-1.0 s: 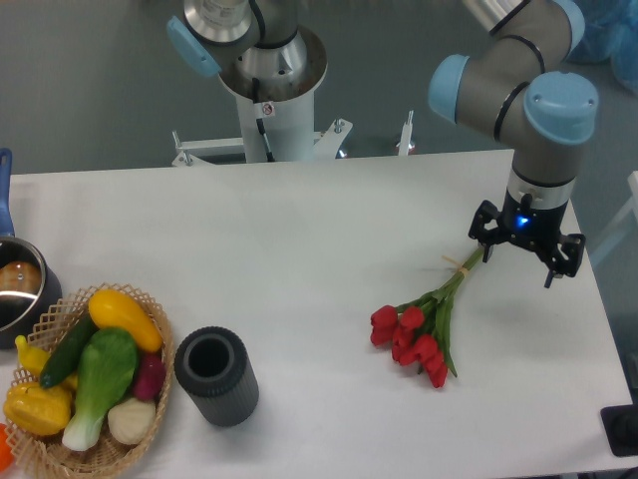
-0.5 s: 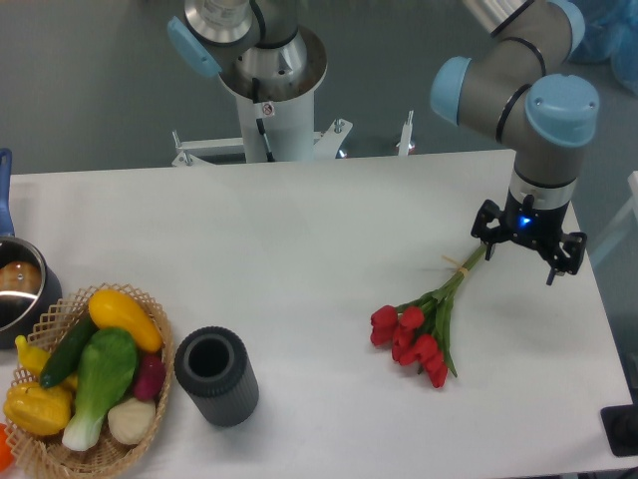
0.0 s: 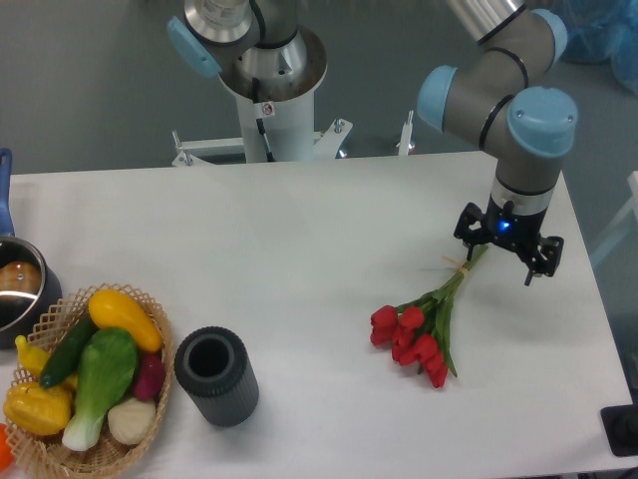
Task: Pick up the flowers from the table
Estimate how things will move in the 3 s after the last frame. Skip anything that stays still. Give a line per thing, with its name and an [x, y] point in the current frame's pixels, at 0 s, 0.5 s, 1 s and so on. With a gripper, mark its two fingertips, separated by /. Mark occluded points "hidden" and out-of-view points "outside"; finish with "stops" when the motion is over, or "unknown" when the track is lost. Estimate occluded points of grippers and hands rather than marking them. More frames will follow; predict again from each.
red tulip bouquet: [431, 314] [431, 314] [431, 314] [431, 314] [445, 313] [464, 311] [477, 310]
gripper: [526, 278]/[473, 256] [503, 275]/[454, 250] [482, 286]/[435, 258] [454, 311]/[409, 284] [432, 308]/[421, 302] [462, 299]/[462, 299] [486, 293]/[486, 293]

